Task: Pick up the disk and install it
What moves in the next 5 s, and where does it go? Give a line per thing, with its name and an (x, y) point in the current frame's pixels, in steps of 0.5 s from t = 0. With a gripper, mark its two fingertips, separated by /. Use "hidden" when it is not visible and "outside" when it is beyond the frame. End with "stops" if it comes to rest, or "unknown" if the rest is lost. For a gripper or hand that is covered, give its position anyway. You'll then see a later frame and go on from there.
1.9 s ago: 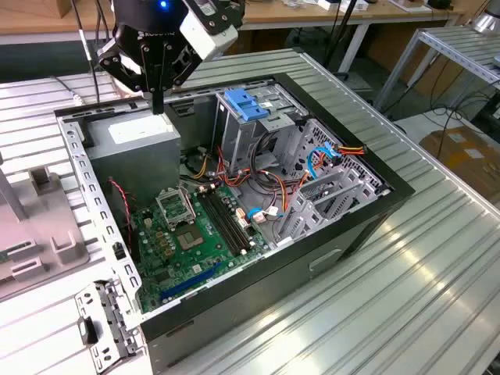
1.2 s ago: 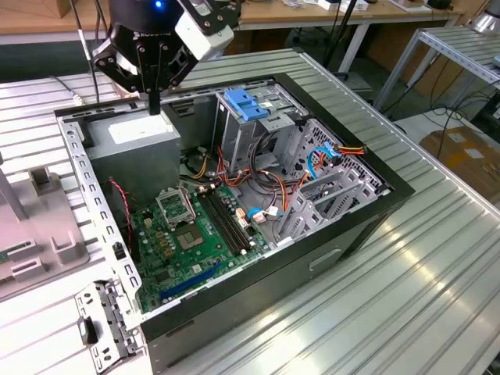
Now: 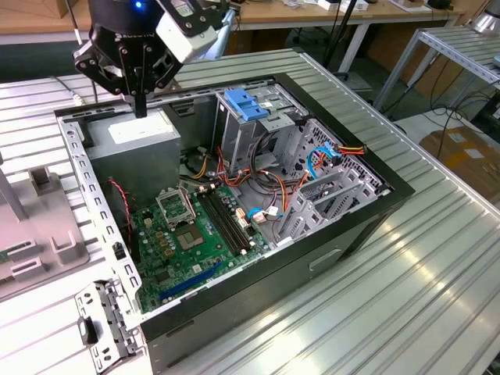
gripper: (141, 115)/(141, 115) (138, 116)/(138, 116) (136, 116)/(136, 116) (135, 117)/(134, 117) (132, 117)/(132, 117) (130, 118)/(129, 118) (128, 118)/(127, 118) (125, 119)/(125, 119) (123, 119)/(123, 119) stops

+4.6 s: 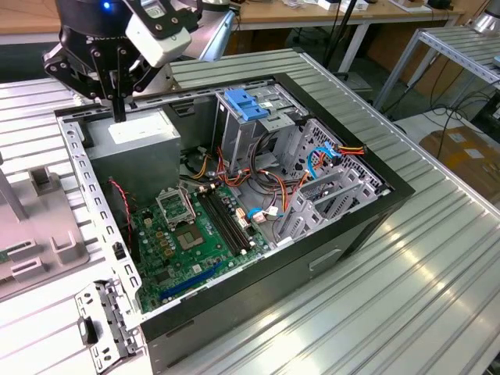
gripper: (121, 120)/(121, 120) (120, 120)/(120, 120) (119, 120)/(118, 120) (117, 120)/(117, 121) (115, 121)/(115, 121) (113, 121)/(112, 122) (110, 122)/(109, 122) (107, 123)/(106, 123) (104, 123)/(103, 123) (101, 124)/(101, 124) (97, 125)/(96, 125)

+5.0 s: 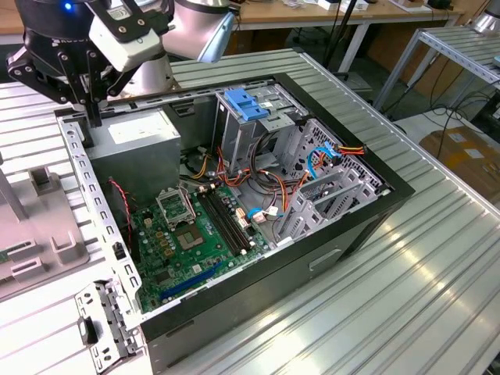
gripper: (97, 125)/(96, 125) (94, 125)/(94, 125) (91, 126)/(91, 126) (88, 127)/(87, 127) (84, 128)/(84, 128) (78, 129)/(78, 129) (73, 130)/(73, 130) (70, 131)/(69, 131) (67, 131)/(66, 131) (63, 132)/(63, 132) (61, 133)/(60, 133)

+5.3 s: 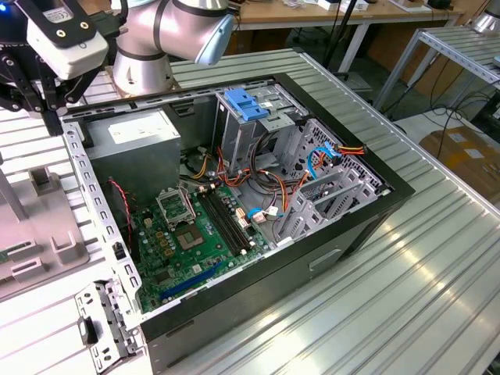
gripper: (58, 133)/(58, 133) (55, 134)/(54, 134) (52, 135)/(51, 135) (49, 135)/(48, 135) (46, 136)/(45, 136) (43, 137)/(42, 137) (40, 137)/(39, 137) (37, 138)/(37, 138) (33, 139)/(32, 139) (29, 140)/(28, 140) (26, 140)/(25, 140)

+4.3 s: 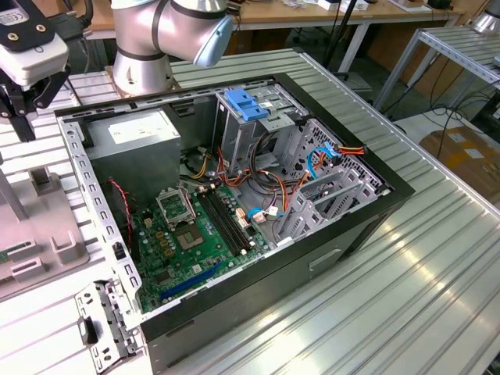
gripper: (31, 139)/(30, 139) (27, 140)/(27, 140) (24, 141)/(23, 141) (20, 142)/(19, 142) (15, 143)/(15, 143) (12, 143)/(11, 144) (8, 144)/(7, 144) (5, 145)/(4, 145) (1, 146)/(1, 146) outside outside

